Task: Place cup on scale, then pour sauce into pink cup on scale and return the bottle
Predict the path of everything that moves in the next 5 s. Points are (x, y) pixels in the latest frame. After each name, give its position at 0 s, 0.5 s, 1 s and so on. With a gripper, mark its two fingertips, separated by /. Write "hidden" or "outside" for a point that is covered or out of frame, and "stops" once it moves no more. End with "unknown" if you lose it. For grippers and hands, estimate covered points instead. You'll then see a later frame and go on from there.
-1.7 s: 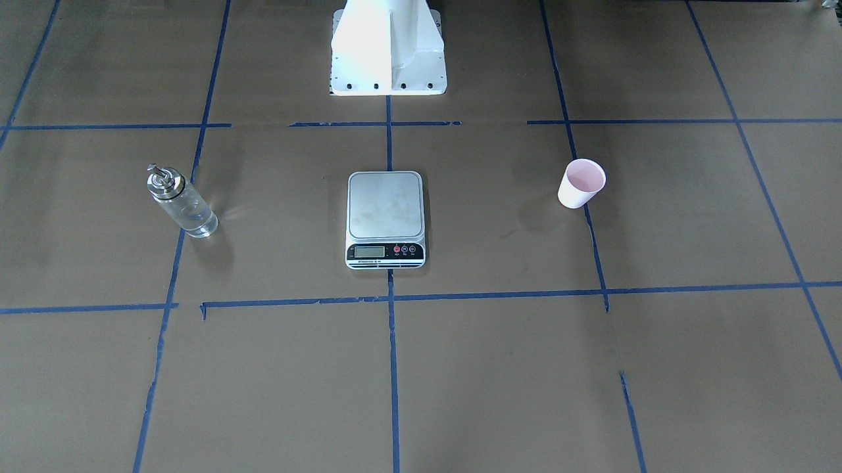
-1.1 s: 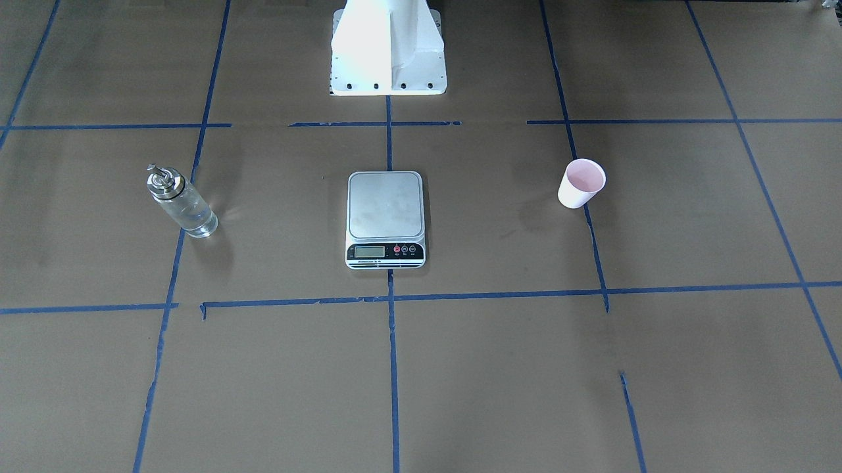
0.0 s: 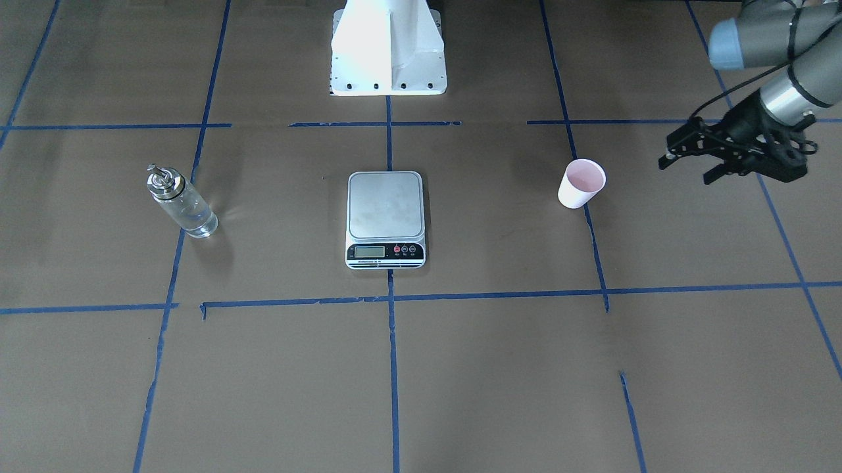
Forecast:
pink cup: (580, 184) (580, 184) (580, 184) (578, 183) (572, 182) (567, 180) (472, 179) (391, 181) (382, 184) stops
robot's left gripper: (707, 182)/(665, 167) (639, 163)/(599, 155) (639, 171)/(599, 167) (627, 177)/(588, 173) (602, 177)/(587, 175) (587, 176)/(586, 176) (491, 175)/(489, 176) (407, 170)/(405, 170) (395, 175)/(393, 175) stops
robot's right gripper: outside outside outside outside outside (0, 180)/outside (21, 173)/outside (73, 163)/(31, 184) (108, 153)/(67, 174) (127, 142)/(88, 163) (146, 137)/(107, 158)

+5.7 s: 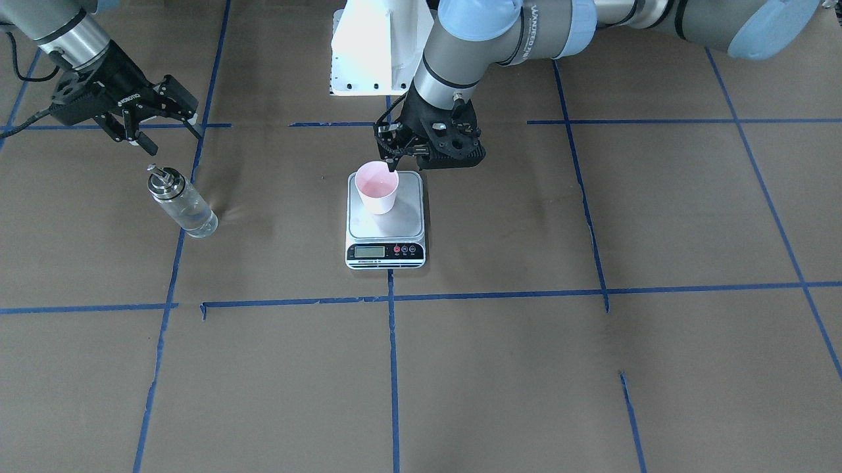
robot's left gripper: (416, 166)/(391, 167) (421, 168)/(395, 170) (431, 175)/(404, 177) stops
robot's right gripper: (201, 137)/(159, 152) (208, 147)/(161, 157) (201, 157)/(151, 163) (198, 167)/(146, 170) (215, 178)/(166, 184) (219, 183)/(171, 189) (218, 187)/(170, 193) (208, 195)/(159, 200) (210, 205)/(160, 209) (212, 210)/(162, 213) (209, 215)/(163, 218)

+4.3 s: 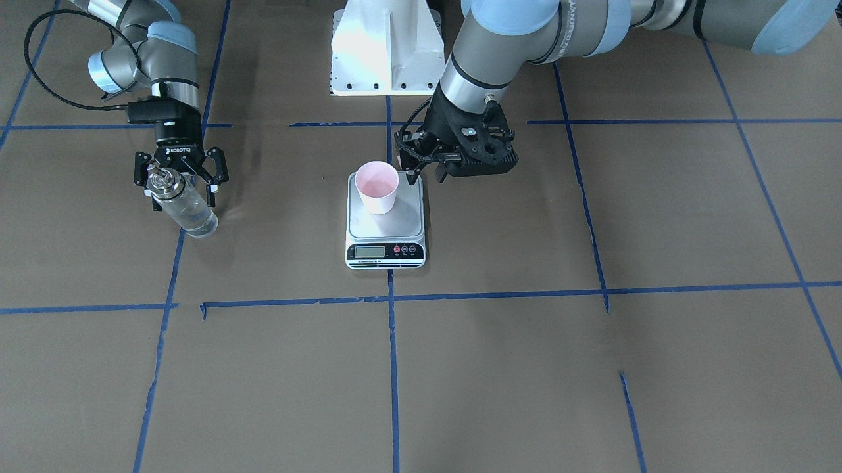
clear glass bottle with metal spout: (183, 202) (191, 198) (199, 194) (211, 191) (245, 197) (271, 200) (286, 201) (284, 193) (283, 186) (282, 180) (281, 174)
robot's left gripper: (436, 178)/(410, 180) (437, 178)/(410, 180) (437, 177)/(410, 179) (438, 177)/(411, 179) (449, 178)/(423, 180) (485, 188)/(458, 190) (516, 201)/(489, 203) (526, 203)/(500, 205) (523, 198)/(496, 201) (519, 194)/(493, 195) (517, 191)/(491, 193)
robot's right gripper: (210, 208)/(161, 212) (210, 213)/(161, 216) (211, 219)/(176, 222) (234, 204)/(201, 213) (264, 208)/(229, 216) (293, 220)/(256, 220) (300, 221)/(269, 215) (292, 219)/(272, 209) (291, 207)/(279, 193) (286, 200)/(282, 182) (280, 197)/(282, 179)

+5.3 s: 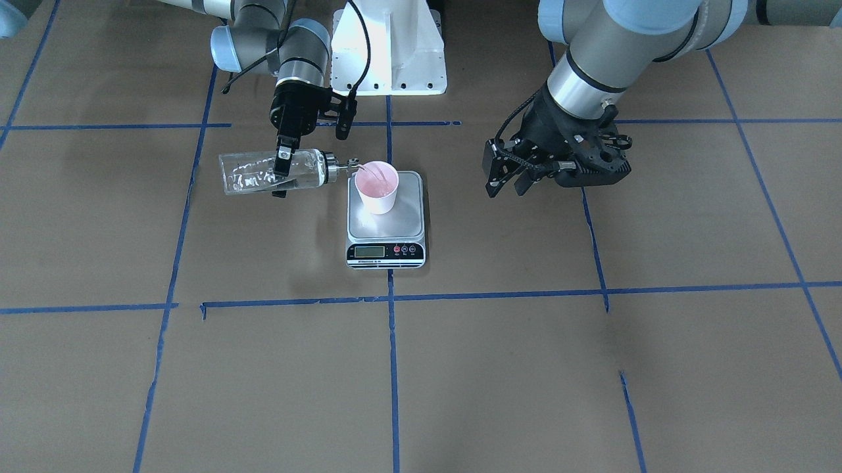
clear glass bottle with metal spout: (280, 171) (279, 169) (280, 170) (289, 177) (288, 179) (261, 169) (234, 158) (184, 178) (171, 189) (165, 197) (168, 201)
robot's left gripper: (516, 191)/(490, 193) (515, 193)/(488, 194) (513, 190)/(486, 191) (507, 183)/(480, 183) (506, 182)/(479, 183) (506, 183)/(478, 183) (504, 187)/(476, 187) (507, 190)/(478, 190) (585, 208)/(538, 211) (786, 231)/(724, 229) outside/(814, 212)
robot's right gripper: (279, 196)/(281, 177) (277, 194)/(280, 174) (278, 194)/(279, 174) (290, 203)/(276, 187) (317, 197)/(286, 190) (307, 184)/(268, 183) (255, 180)/(217, 181) (201, 200)/(164, 200) (185, 210)/(149, 211) (183, 218)/(148, 217) (194, 225)/(159, 224)

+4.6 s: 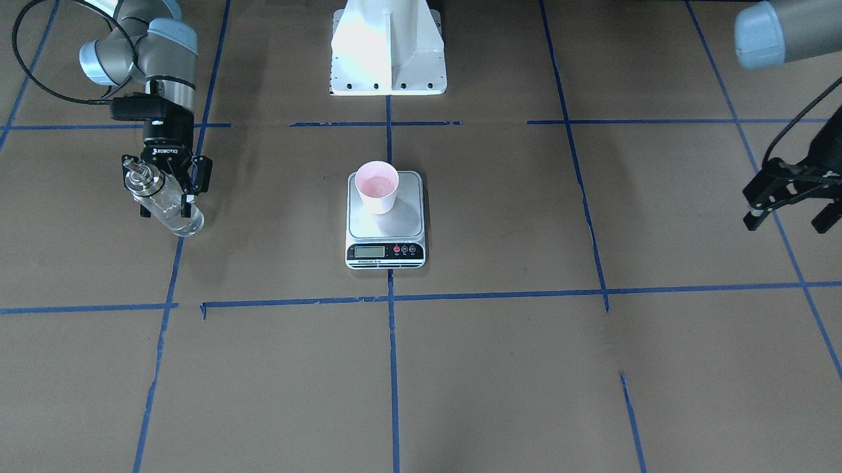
robot's left gripper: (808, 230)/(744, 227) outside/(817, 211) outside/(822, 210) outside/(823, 210) outside/(826, 209) outside/(826, 210) outside/(835, 209) outside/(838, 209) outside stops
robot's right gripper: (184, 219)/(149, 218) (195, 225)/(160, 225) (194, 226)/(159, 226) (194, 226)/(156, 225) (205, 214)/(155, 214) (210, 186)/(162, 189) (154, 166)/(107, 174) (99, 164)/(52, 177) (28, 210)/outside outside outside

